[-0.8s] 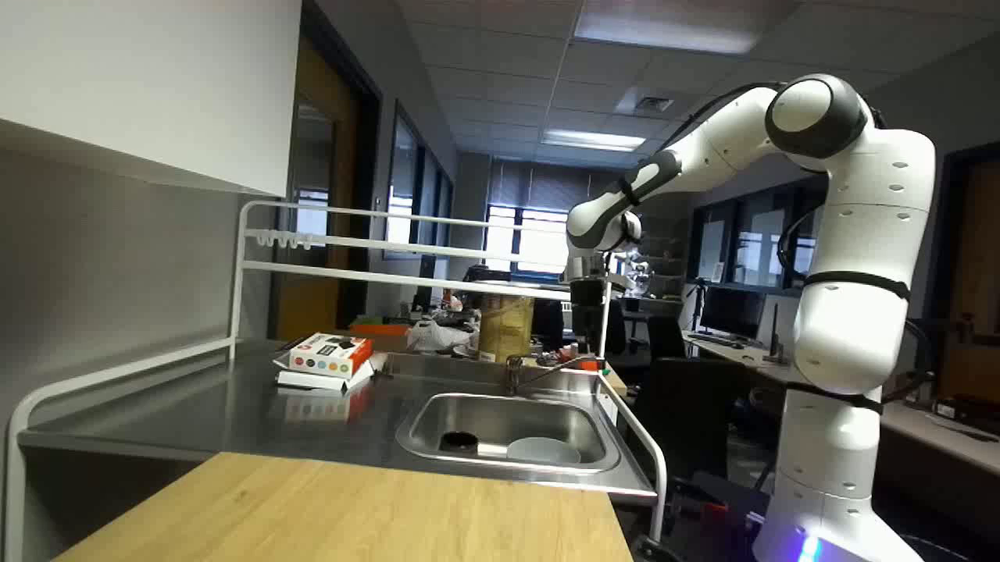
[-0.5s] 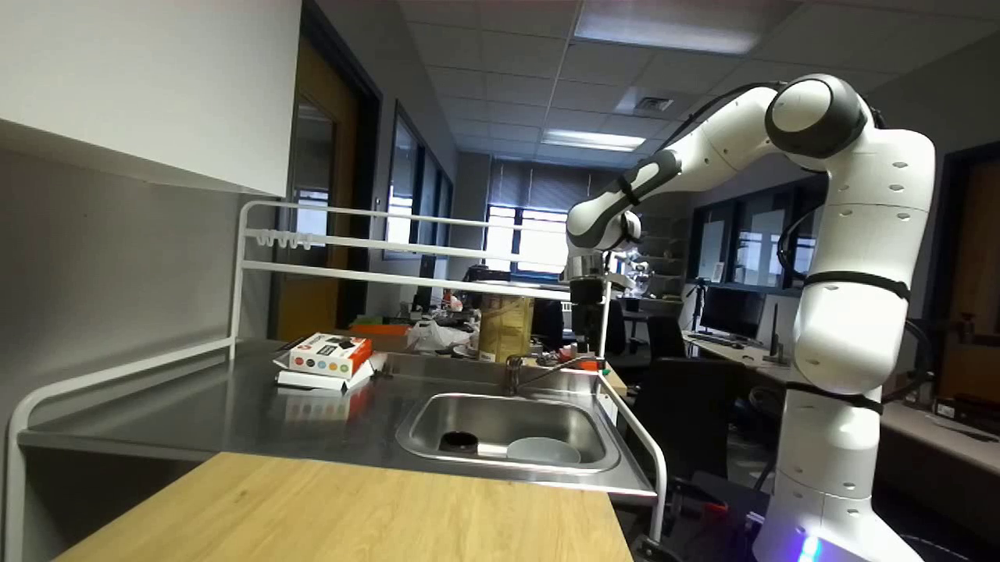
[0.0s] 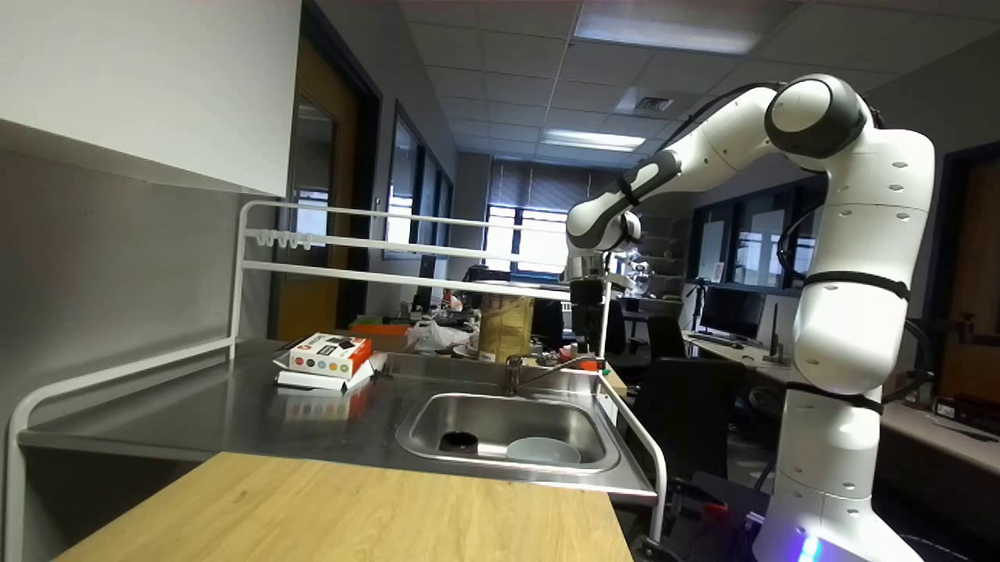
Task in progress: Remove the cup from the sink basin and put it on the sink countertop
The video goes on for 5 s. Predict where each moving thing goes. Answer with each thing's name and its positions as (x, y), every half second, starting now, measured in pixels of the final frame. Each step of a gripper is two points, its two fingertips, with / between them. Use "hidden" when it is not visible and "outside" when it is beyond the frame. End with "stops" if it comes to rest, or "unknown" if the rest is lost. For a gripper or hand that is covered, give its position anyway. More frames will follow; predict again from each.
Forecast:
pink mug with dark interior: (458, 456) (458, 456) (458, 456) (458, 456) (458, 456) (458, 456) (458, 456) (458, 454) (456, 442) (455, 430) (460, 407)
gripper: (594, 351)/(584, 353) (591, 354)/(577, 356) (562, 357)/(543, 361) (533, 360)/(509, 365) (506, 372)/(480, 377) (493, 396)/(467, 404) (491, 423)/(464, 434) (492, 452)/(474, 461) (479, 454)/(474, 457) (470, 436)/(467, 437) (482, 397)/(479, 398)

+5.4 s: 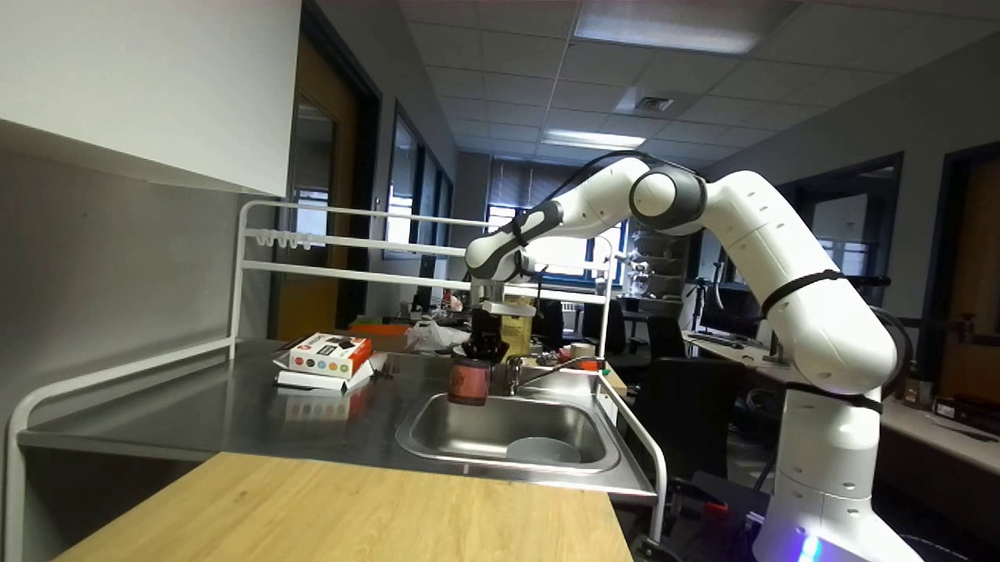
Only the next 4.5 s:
pink mug with dark interior: (469, 381) (445, 373) (420, 373) (409, 395) (408, 397) (407, 399) (403, 398) (398, 396) (395, 393) (389, 395)
gripper: (487, 380)/(484, 381) (465, 372)/(462, 372) (439, 370)/(436, 370) (431, 391)/(428, 392) (432, 396)/(429, 397) (429, 394)/(426, 395) (420, 391)/(417, 392) (422, 392)/(413, 395) (436, 388)/(409, 397) (434, 384)/(402, 396)

